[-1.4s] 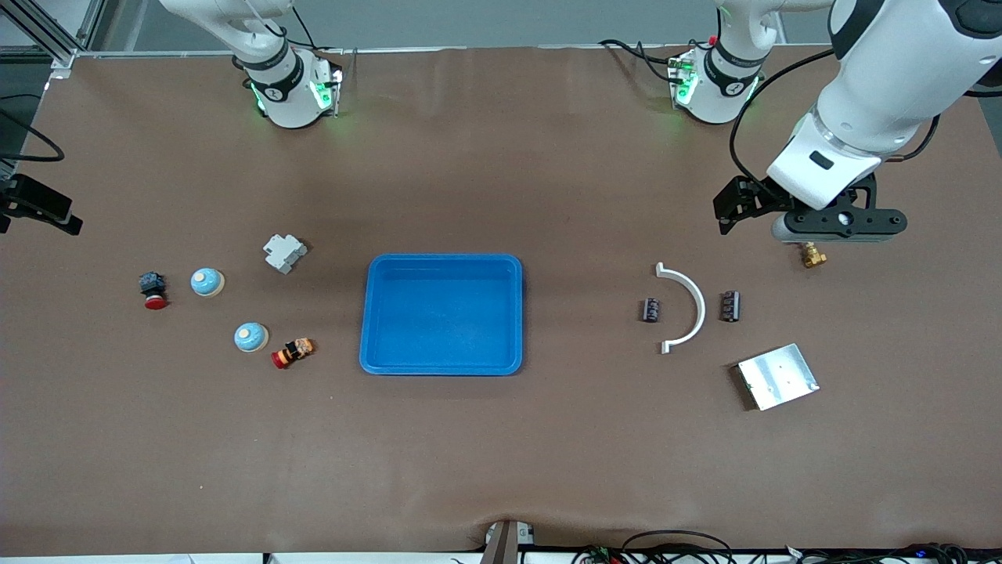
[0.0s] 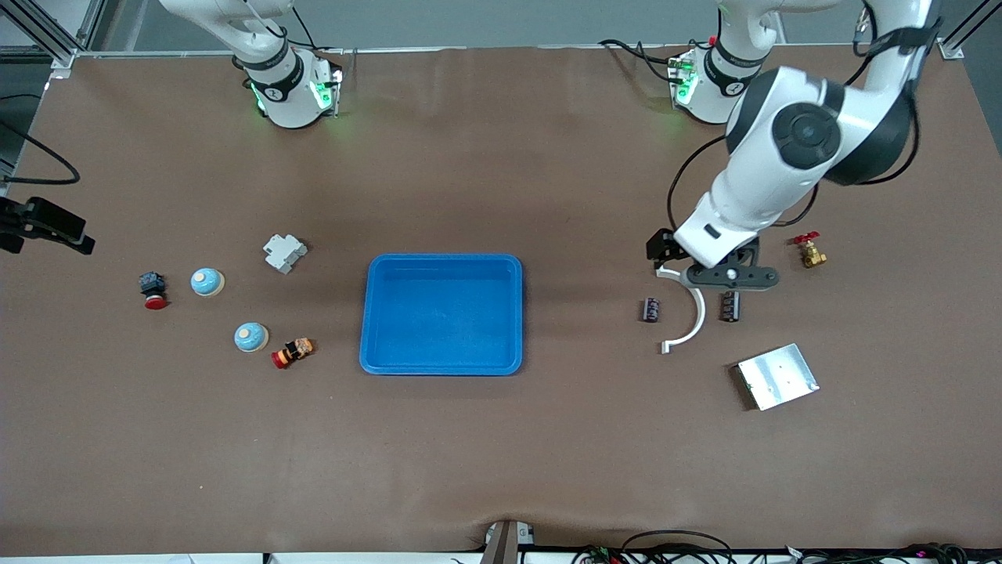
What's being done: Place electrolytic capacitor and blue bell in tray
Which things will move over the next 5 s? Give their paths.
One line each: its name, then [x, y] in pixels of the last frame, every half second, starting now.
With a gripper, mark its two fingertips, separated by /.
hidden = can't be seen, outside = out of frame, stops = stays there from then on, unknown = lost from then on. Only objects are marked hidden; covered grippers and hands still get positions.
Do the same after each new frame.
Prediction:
blue bell: [250, 337] [250, 337] [250, 337] [250, 337] [250, 337] [250, 337] [270, 333] [308, 325] [346, 317] [373, 308] [390, 297]
short black electrolytic capacitor: [650, 310] hidden hidden hidden hidden hidden hidden hidden [620, 320] [597, 321] [555, 322]
robot's left gripper: [657, 266]/[708, 268] [628, 293]/[674, 294] [626, 299]/[668, 302] [627, 303]/[668, 306] [625, 306]/[666, 310] [625, 307]/[665, 311] [633, 310]/[657, 312] [638, 316]/[653, 314] [631, 330]/[640, 320] [598, 328]/[603, 315] [557, 321]/[559, 306]
robot's right gripper: [23, 248]/[89, 248] [95, 301]/[151, 302] [189, 334]/[235, 332] [213, 343]/[256, 336] [227, 341]/[268, 332] [232, 342]/[272, 333] [235, 341]/[270, 334] [239, 337]/[267, 332] [297, 326]/[328, 326] [376, 299]/[406, 304] [379, 292]/[407, 296]

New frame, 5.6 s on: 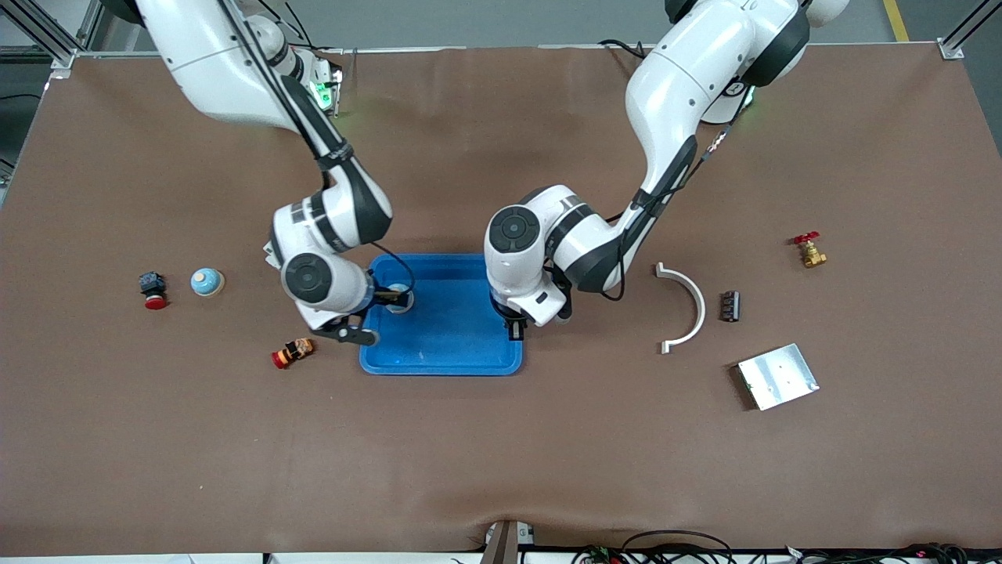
blue bell: [207, 282] hidden [207, 282] [207, 282] [207, 282] [207, 282] [207, 282] [207, 282] [221, 290] [257, 309] [357, 323]
short black electrolytic capacitor: [515, 329] [498, 326] [488, 324] stops
robot's left gripper: [515, 331]/[514, 317] [497, 331]/[497, 317] [489, 333]/[490, 319] [487, 333]/[489, 320] [486, 334]/[487, 321] [482, 333]/[484, 320] [482, 339]/[485, 313] [491, 343]/[497, 305] [517, 333]/[536, 294] [547, 319]/[576, 283] [574, 317]/[613, 289]
robot's right gripper: [360, 291]/[400, 298] [247, 305]/[292, 312] [179, 302]/[222, 302] [189, 290]/[229, 288] [180, 292]/[221, 287] [183, 289]/[222, 283] [185, 288]/[224, 282] [188, 287]/[225, 281] [191, 286]/[217, 281] [237, 310]/[265, 308] [342, 322]/[369, 328]

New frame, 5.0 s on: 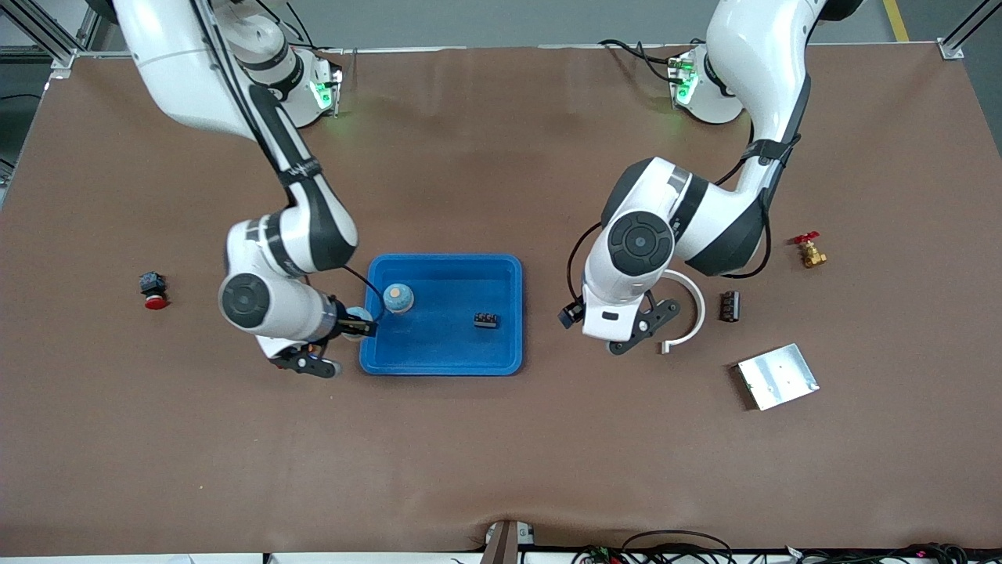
blue bell: [357, 323] [390, 334] [395, 340] stops
robot's left gripper: [574, 317]/[613, 289] [591, 315]/[640, 311] [601, 316]/[650, 315] [628, 291]/[676, 293] [671, 295]/[717, 301] [704, 298]/[749, 304] [714, 302]/[757, 308] [711, 301]/[752, 306] [719, 304]/[740, 306] [730, 316]/[743, 314] [723, 323]/[735, 316]
robot's right gripper: [342, 322]/[369, 328] [376, 332]/[401, 342] [373, 329]/[408, 344] [308, 333]/[350, 342] [149, 286]/[198, 287] [40, 226]/[100, 228] [8, 227]/[73, 232] [23, 232]/[87, 235] [22, 233]/[86, 236] [22, 233]/[88, 235] [5, 232]/[73, 234]

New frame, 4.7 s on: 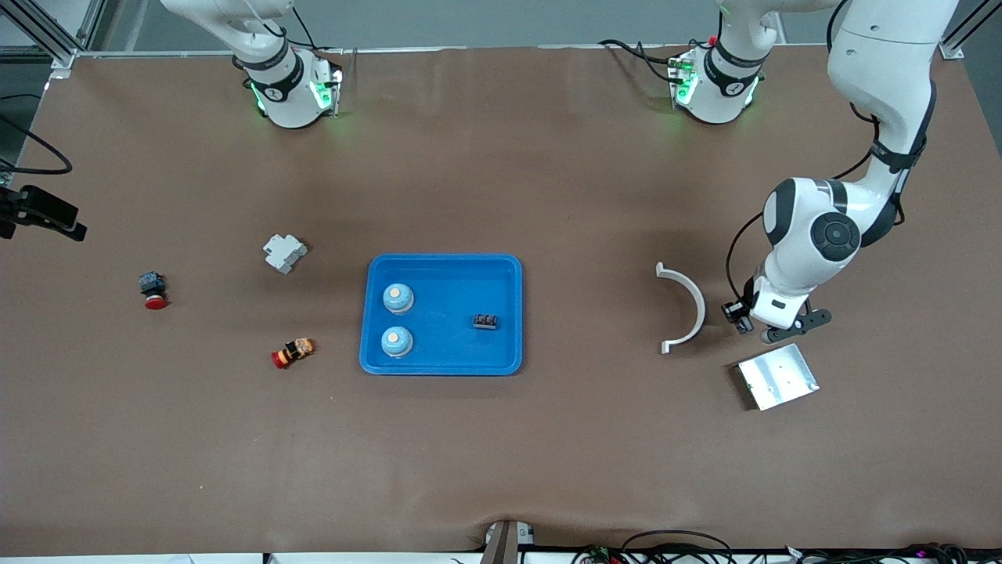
long black electrolytic capacitor: [739, 318] [722, 321] [650, 323] [593, 335] [551, 332] [513, 313] [489, 300] [481, 295] stops
robot's left gripper: [731, 320]/[743, 315] [712, 323]/[723, 315] [658, 324]/[665, 312] [581, 328]/[584, 313] [548, 333]/[547, 318] [507, 311]/[505, 297] [485, 304]/[483, 291] [477, 300]/[476, 288] [475, 297]/[476, 285] [483, 295]/[484, 284] [483, 297]/[485, 285]

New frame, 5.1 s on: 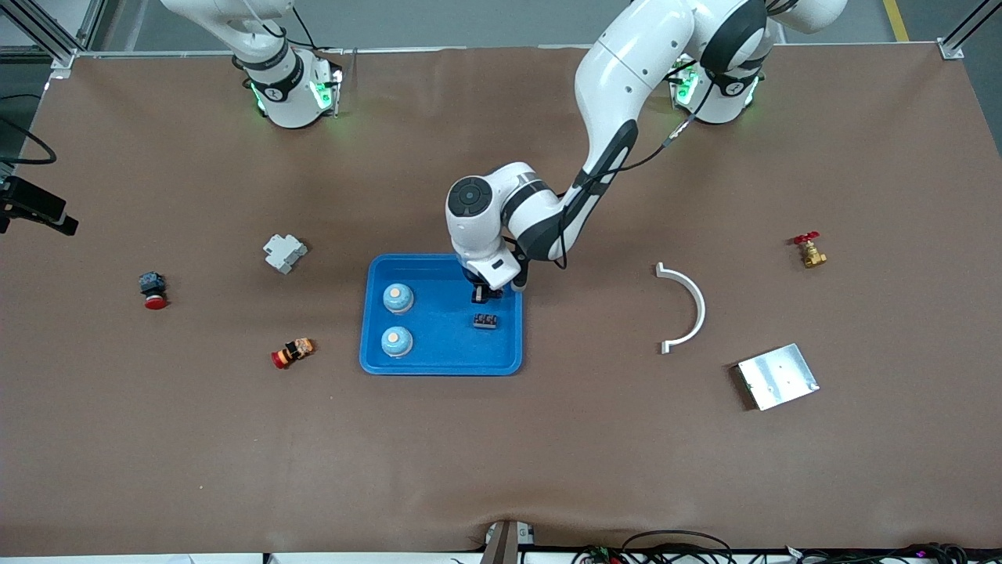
robot's left gripper: [483, 297]/[485, 285] [479, 306]/[485, 276] [487, 311]/[496, 273] [505, 320]/[518, 281] [539, 316]/[561, 279] [585, 319]/[622, 291] [595, 313]/[639, 294] [623, 312]/[673, 302] [682, 325]/[736, 322] [719, 323]/[776, 321] [751, 320]/[809, 318]

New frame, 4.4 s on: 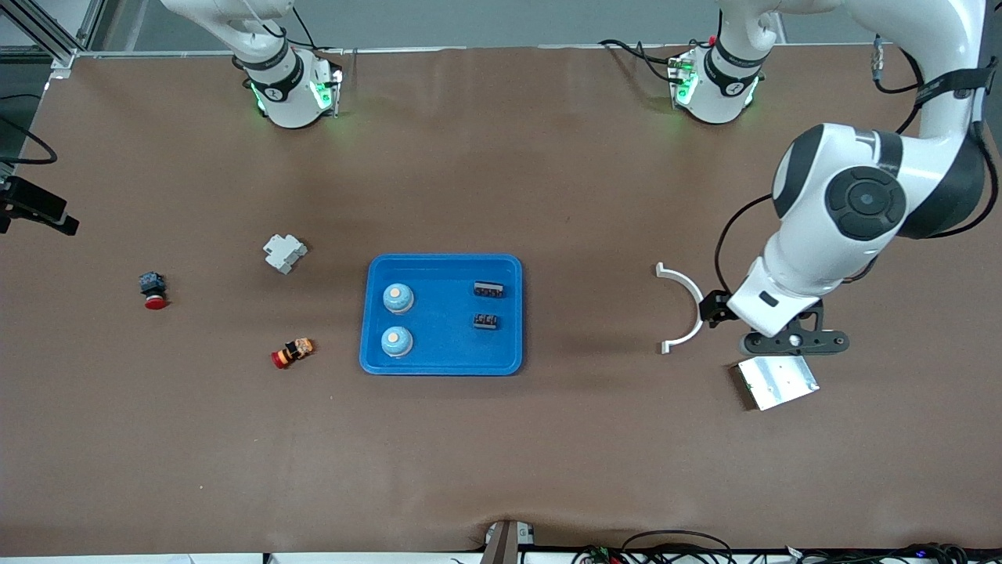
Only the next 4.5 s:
robot's left gripper: [714, 324]/[770, 322] [747, 320]/[805, 319] [764, 306]/[824, 304] [781, 276]/[842, 274] [786, 265]/[845, 265] [800, 252]/[862, 253] [801, 211]/[865, 213] [795, 197]/[858, 199] [802, 194]/[867, 195] [812, 185]/[881, 189]

